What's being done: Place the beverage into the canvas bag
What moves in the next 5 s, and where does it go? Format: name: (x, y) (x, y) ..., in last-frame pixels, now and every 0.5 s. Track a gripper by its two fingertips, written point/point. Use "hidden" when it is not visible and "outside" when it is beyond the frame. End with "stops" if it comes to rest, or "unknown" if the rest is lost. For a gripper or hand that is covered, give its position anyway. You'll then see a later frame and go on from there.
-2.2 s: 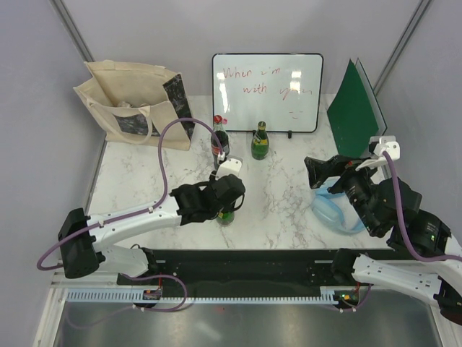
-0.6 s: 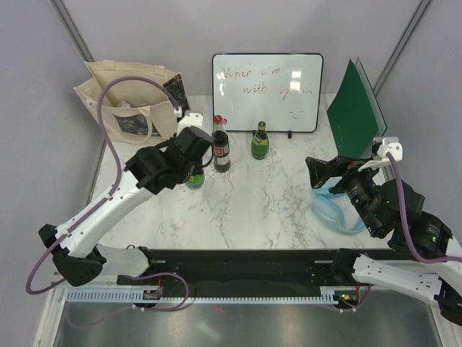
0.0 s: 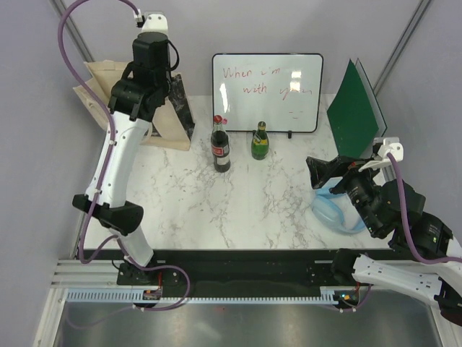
robot's left gripper: (149, 65)/(158, 65) (137, 57)/(145, 57) (151, 74)/(159, 73) (145, 80)/(152, 79) (143, 77)/(150, 76) (149, 84)/(156, 83) (151, 98)/(158, 97) (151, 104)/(158, 103) (153, 111)/(161, 110) (156, 113)/(168, 110) (141, 85)/(164, 80)
robot's right gripper: (308, 157)/(336, 155) (300, 158)/(329, 155) (287, 158)/(318, 154) (277, 158)/(307, 153) (275, 158)/(305, 153) (274, 158)/(304, 153) (275, 159)/(304, 154) (275, 160)/(305, 155) (278, 160)/(308, 155) (277, 161)/(306, 156) (274, 163)/(302, 158)

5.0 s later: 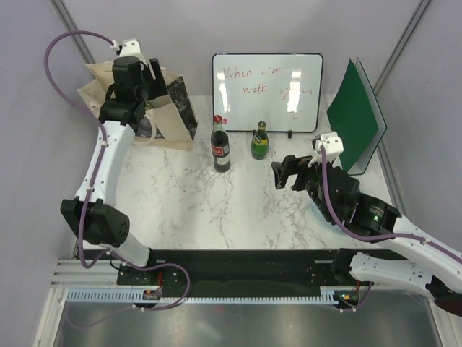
cola bottle with red cap: (220, 146) (220, 146) (220, 146) (220, 146) (220, 146) (220, 146) (220, 146) (219, 149) (209, 154) (206, 102) hidden
robot's left gripper: (142, 87)/(163, 82) (193, 99)/(218, 105) (210, 128)/(232, 135) (210, 144)/(231, 150) (213, 142)/(232, 147) (214, 142)/(233, 147) (213, 140)/(233, 145) (215, 139)/(231, 144) (204, 147)/(220, 152) (198, 90)/(217, 94) (156, 50)/(178, 52)
robot's right gripper: (274, 163)/(302, 158) (282, 164)/(311, 160) (285, 165)/(313, 160) (289, 164)/(317, 160) (290, 164)/(318, 160) (288, 164)/(317, 160) (284, 165)/(313, 161) (284, 166)/(313, 161) (285, 166)/(313, 162) (286, 166)/(314, 162) (291, 164)/(319, 160)

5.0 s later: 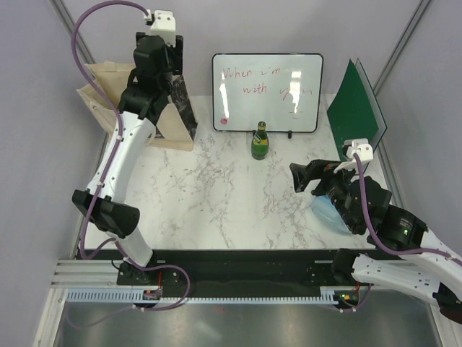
cola bottle with red cap: hidden hidden hidden (152, 74) (152, 72) (152, 76) (151, 79) (150, 83) (148, 85) (150, 90) (152, 95)
robot's left gripper: (153, 51)/(174, 52) (127, 53)/(148, 52) (130, 78)/(148, 75) (140, 80)/(157, 77) (141, 75)/(158, 72) (149, 77)/(165, 75) (143, 79)/(160, 78) (141, 81)/(157, 79) (139, 87)/(156, 85) (143, 93)/(159, 91) (148, 98)/(163, 96)
robot's right gripper: (291, 164)/(320, 160) (291, 164)/(320, 160) (288, 164)/(317, 160) (278, 166)/(307, 160) (274, 165)/(303, 159) (274, 165)/(303, 159) (271, 164)/(300, 158) stops

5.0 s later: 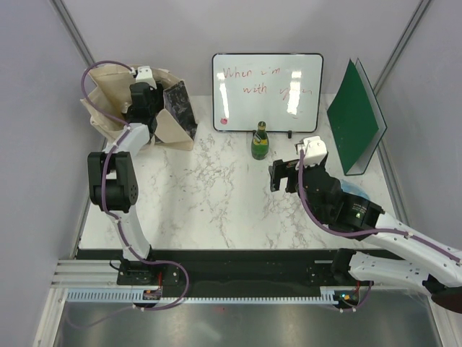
green glass bottle: (260, 142) (260, 142) (260, 142) (260, 142) (260, 142) (260, 142) (260, 142) (260, 142) (259, 143) (256, 144) (229, 146)
robot's left gripper: (148, 98)/(163, 96) (148, 100)/(163, 98) (147, 99)/(164, 96) (141, 85)/(161, 82) (138, 80)/(160, 77) (174, 86)/(198, 88) (242, 126)/(261, 135) (253, 130)/(268, 138) (260, 128)/(267, 132) (257, 130)/(263, 132) (229, 130)/(236, 132)
robot's right gripper: (271, 167)/(300, 160) (272, 166)/(301, 159) (274, 165)/(303, 159) (274, 165)/(303, 159) (273, 167)/(302, 161) (276, 170)/(304, 164) (290, 166)/(317, 160) (292, 166)/(320, 160) (294, 165)/(322, 160) (295, 165)/(323, 161) (292, 167)/(319, 162)

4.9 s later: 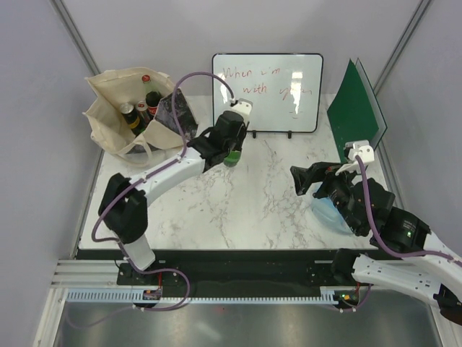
green glass bottle: (233, 149) (192, 117) (157, 93) (138, 94) (138, 107) (134, 113) hidden hidden hidden hidden hidden
robot's left gripper: (233, 133)/(240, 136) (187, 99)/(195, 101) (148, 71)/(157, 72) (131, 74)/(140, 74) (129, 93)/(137, 92) (120, 100)/(127, 97) (111, 101)/(117, 97) (106, 105)/(112, 101) (110, 109)/(116, 105) (111, 111)/(117, 108) (112, 111)/(118, 108)
robot's right gripper: (292, 167)/(320, 162) (285, 167)/(313, 162) (275, 163)/(303, 156) (276, 162)/(304, 156) (276, 162)/(304, 156) (273, 165)/(301, 158) (269, 167)/(297, 159) (264, 167)/(292, 158) (260, 167)/(288, 159) stops

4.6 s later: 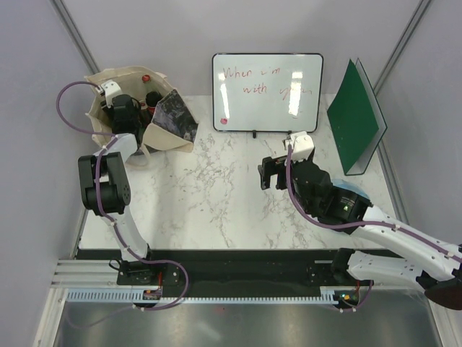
robot's left gripper: (112, 112)/(117, 108) (111, 110)/(117, 107) (113, 109)/(118, 105) (109, 104)/(123, 96) (117, 114)/(133, 105) (116, 116)/(132, 104) (107, 139)/(120, 121) (109, 162)/(116, 143) (117, 164)/(121, 150) (117, 151)/(117, 151) (116, 149)/(120, 141)
robot's right gripper: (260, 166)/(288, 158) (257, 165)/(285, 158) (248, 168)/(274, 160) (250, 166)/(277, 158) (256, 164)/(283, 156) (259, 168)/(286, 160) (263, 170)/(289, 162) (266, 171)/(292, 163) (263, 170)/(289, 162) (261, 168)/(288, 161) (265, 167)/(292, 162)

